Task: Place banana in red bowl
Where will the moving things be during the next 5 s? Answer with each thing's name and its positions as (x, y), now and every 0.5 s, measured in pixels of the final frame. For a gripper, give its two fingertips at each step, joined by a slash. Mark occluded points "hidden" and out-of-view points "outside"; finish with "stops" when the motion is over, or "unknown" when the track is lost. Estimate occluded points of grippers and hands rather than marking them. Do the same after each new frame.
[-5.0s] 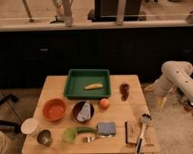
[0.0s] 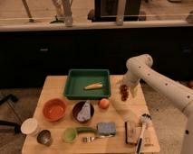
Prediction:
robot's right gripper: (131, 97)/(116, 85) (129, 95)/(113, 84) (126, 95)/(110, 85) (122, 95)/(107, 85) (119, 95)/(104, 85) (118, 95)/(103, 86) (116, 95)/(101, 86) (116, 96)/(101, 87) (116, 95)/(101, 86) (114, 91)/(99, 81) (109, 91)/(95, 79)

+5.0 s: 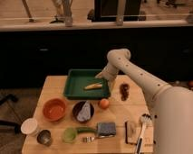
robot's right gripper: (109, 91)/(95, 79) (105, 91)/(93, 78) (105, 92)/(96, 78) (105, 93)/(95, 80) (105, 94)/(96, 81) (105, 96)/(97, 82) (106, 96)/(97, 83) (106, 97)/(98, 84) (106, 97)/(99, 87) (106, 96)/(100, 87) (104, 92)/(103, 91)

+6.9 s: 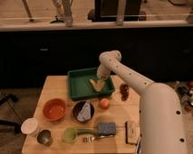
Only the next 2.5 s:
banana: (95, 85) (95, 85) (94, 85) (94, 85) (98, 87) (101, 87)
robot's right gripper: (97, 91)/(96, 76) (94, 89)/(95, 75) (93, 91)/(95, 78) (93, 91)/(94, 83) (97, 88)/(97, 86) (101, 88)/(101, 87)

